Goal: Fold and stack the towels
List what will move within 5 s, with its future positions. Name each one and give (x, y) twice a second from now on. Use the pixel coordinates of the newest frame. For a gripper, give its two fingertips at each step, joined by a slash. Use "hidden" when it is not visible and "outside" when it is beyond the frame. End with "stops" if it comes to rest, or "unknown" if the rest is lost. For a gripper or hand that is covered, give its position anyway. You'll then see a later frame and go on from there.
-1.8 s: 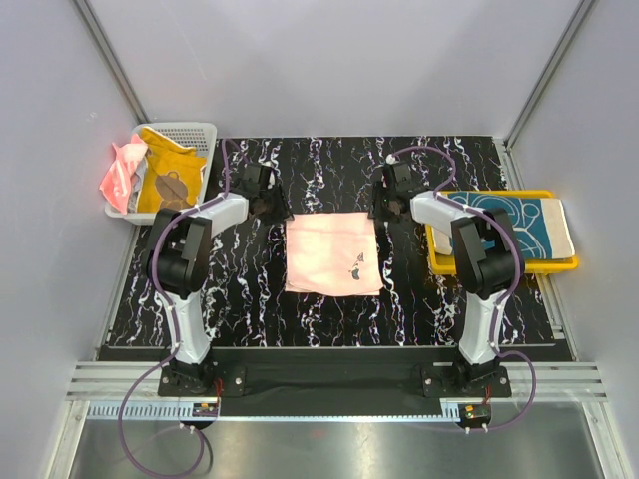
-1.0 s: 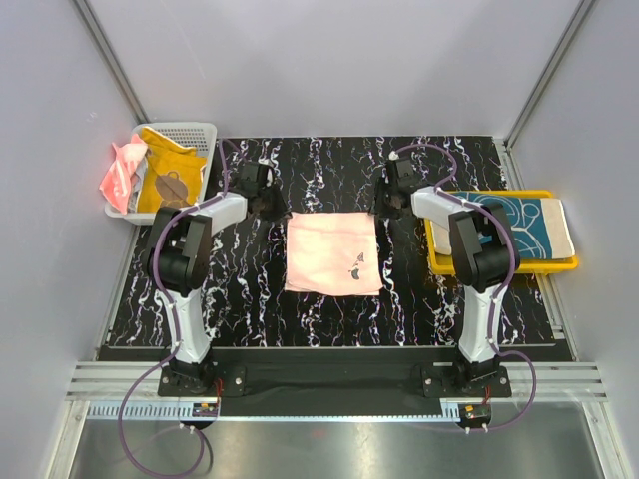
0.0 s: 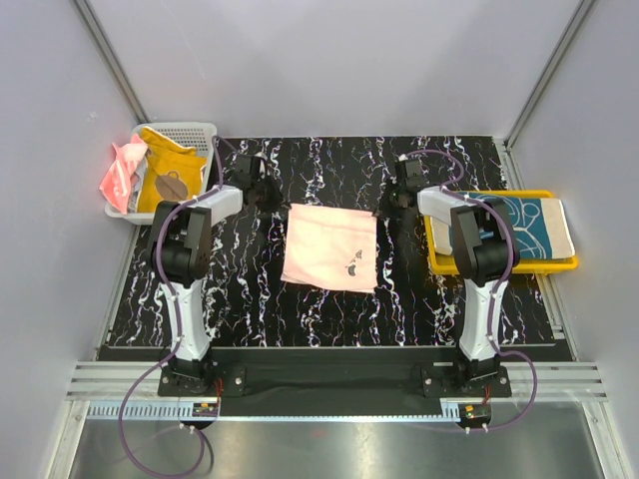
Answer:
pale pink towel: (330, 247) (332, 245) (332, 244) (332, 244) (332, 244) (332, 244) (331, 243) (330, 241) (329, 241) (329, 238) (331, 235)
robot's left gripper: (289, 206)/(289, 206) (284, 202)/(290, 198) (282, 194)/(292, 190) (290, 207)/(301, 205) (291, 206)/(301, 205) (289, 204)/(298, 203) (287, 203)/(292, 203) stops
robot's right gripper: (375, 215)/(375, 215) (374, 211)/(380, 214) (377, 210)/(386, 214) (378, 215)/(387, 219) (378, 210)/(387, 212) (379, 211)/(391, 213) (369, 214)/(382, 216) (367, 208)/(378, 209) (368, 204)/(374, 204) (369, 202)/(369, 202) (369, 195)/(369, 195)

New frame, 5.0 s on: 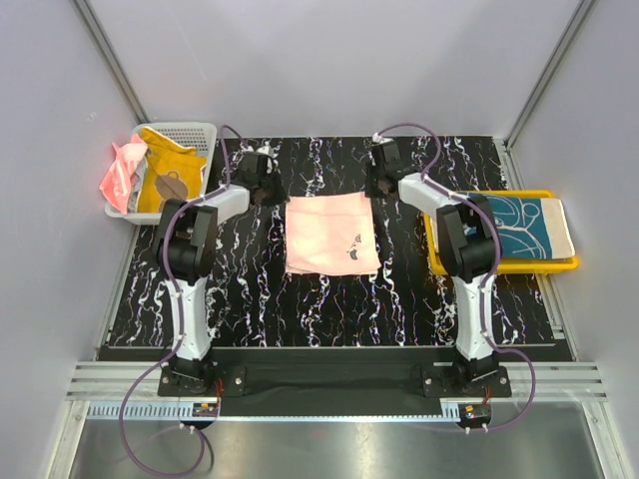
pale pink towel: (332, 235) (335, 233) (338, 238) (339, 242) (339, 244) stops
robot's left gripper: (289, 199)/(289, 199) (289, 201)/(289, 201) (301, 222)/(301, 222) (297, 235)/(297, 235) (296, 244)/(296, 244) (295, 258)/(300, 257) (284, 246)/(294, 244) (294, 236)/(302, 234) (300, 259)/(301, 258) stops
robot's right gripper: (369, 193)/(369, 193) (375, 193)/(375, 193) (382, 212)/(382, 212) (386, 226)/(386, 226) (384, 240)/(384, 240) (382, 250)/(386, 251) (385, 249)/(395, 252) (374, 242)/(385, 244) (374, 258)/(383, 261) (381, 254)/(395, 258) (382, 243)/(400, 248)

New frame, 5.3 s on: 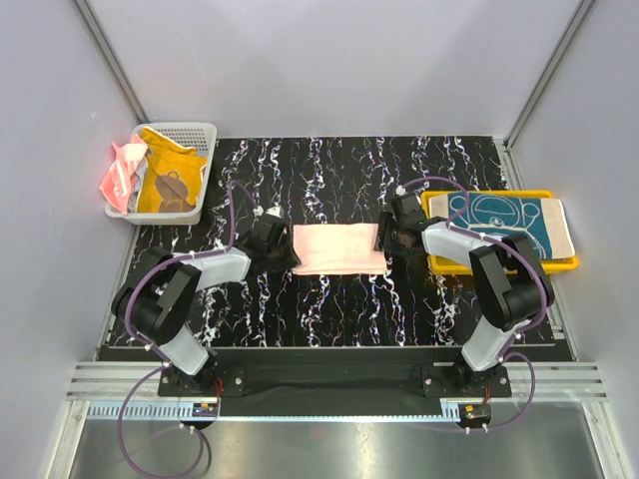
pale pink towel: (339, 249) (337, 250) (343, 251) (359, 252) (379, 248) (420, 228) (450, 222) (469, 222) (476, 224) (483, 226) (484, 226)
robot's left gripper: (299, 262)/(299, 262) (298, 263)/(298, 263) (297, 263)/(300, 262) (294, 255)/(302, 254) (290, 250)/(297, 249) (286, 252)/(294, 252) (281, 259)/(289, 261) (280, 260)/(289, 262) (278, 259)/(286, 260) (232, 187)/(243, 182) (178, 197)/(187, 187)
robot's right gripper: (376, 248)/(394, 251) (368, 247)/(379, 248) (377, 252)/(378, 252) (396, 248)/(396, 248) (412, 238)/(412, 238) (459, 213)/(460, 213) (496, 215)/(496, 215) (519, 220)/(519, 220) (502, 214)/(535, 225) (401, 195)/(433, 202) (370, 214)/(400, 218)

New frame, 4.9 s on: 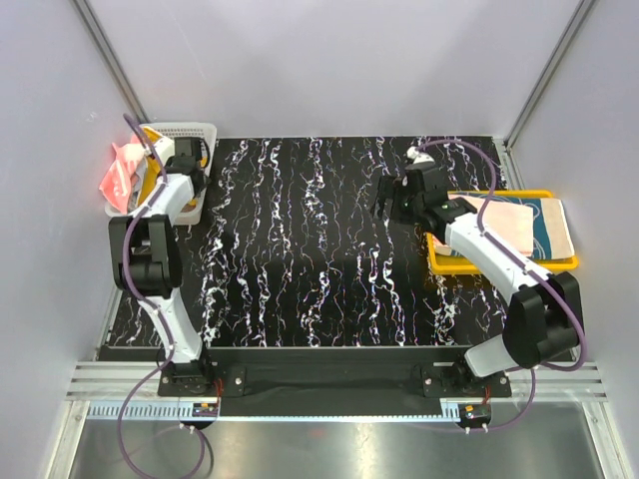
yellow and brown bear towel: (170, 176) (172, 175) (173, 175) (174, 175) (182, 176) (213, 180) (262, 224) (297, 266) stops
robot's left gripper: (187, 194)/(196, 185) (164, 187)/(172, 177) (174, 185)/(174, 184) (172, 174)/(172, 174) (174, 167)/(174, 167) (207, 151)/(207, 151) (272, 184)/(272, 184) (316, 288)/(320, 288) (256, 243)/(269, 236) (233, 246)/(244, 239) (237, 239)/(246, 233)
robot's right gripper: (373, 211)/(403, 215) (364, 215)/(394, 218) (361, 220)/(390, 223) (361, 219)/(389, 222) (360, 219)/(389, 222) (360, 218)/(389, 221) (363, 216)/(393, 219) (363, 213)/(392, 216) (325, 208)/(346, 208) (322, 213)/(338, 212) (319, 217)/(333, 215)

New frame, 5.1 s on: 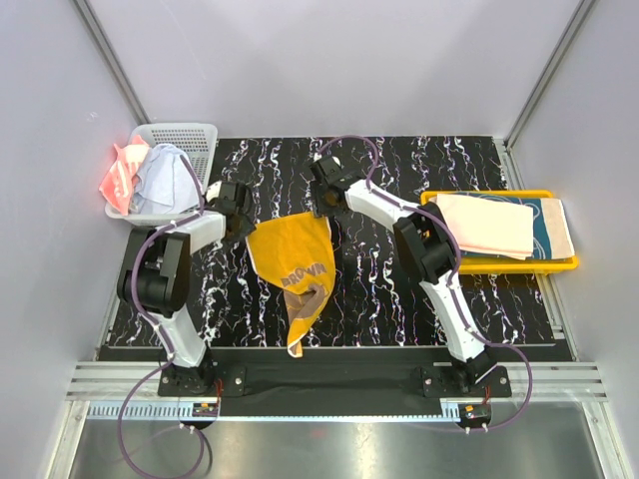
yellow and brown bear towel: (298, 267) (298, 267) (297, 259) (300, 242) (305, 224) (313, 223) (331, 225) (334, 226) (333, 240) (333, 255) (333, 261)
robot's left gripper: (238, 238)/(247, 232) (248, 226)/(248, 226) (250, 217)/(250, 217) (247, 181)/(247, 181) (229, 169)/(229, 169) (215, 167)/(215, 167) (259, 127)/(259, 127) (285, 150)/(285, 150) (281, 170)/(281, 170) (285, 214)/(285, 214) (285, 235)/(285, 235)
robot's right gripper: (319, 216)/(333, 214) (324, 215)/(327, 214) (331, 208)/(331, 208) (353, 165)/(353, 165) (375, 158)/(375, 158) (395, 152)/(395, 152) (378, 118)/(378, 118) (375, 153)/(375, 153) (376, 173)/(376, 173) (378, 212)/(378, 212) (382, 235)/(382, 235)

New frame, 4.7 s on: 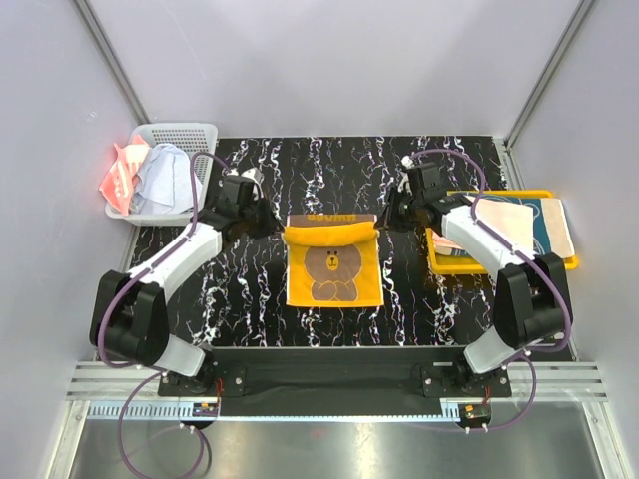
robot's left gripper: (282, 228)/(282, 228) (286, 242)/(286, 242) (284, 245)/(284, 245) (285, 267)/(285, 267) (289, 272)/(289, 272) (286, 269)/(286, 269) (283, 283)/(287, 282) (282, 256)/(290, 254) (278, 230)/(286, 227) (279, 228)/(288, 225) (285, 226)/(293, 224)
robot's right gripper: (377, 226)/(377, 226) (383, 238)/(383, 238) (382, 247)/(382, 247) (382, 261)/(382, 261) (382, 266)/(382, 266) (382, 265)/(382, 265) (378, 279)/(385, 281) (374, 254)/(385, 257) (368, 229)/(378, 231) (370, 226)/(381, 228) (371, 226)/(383, 228)

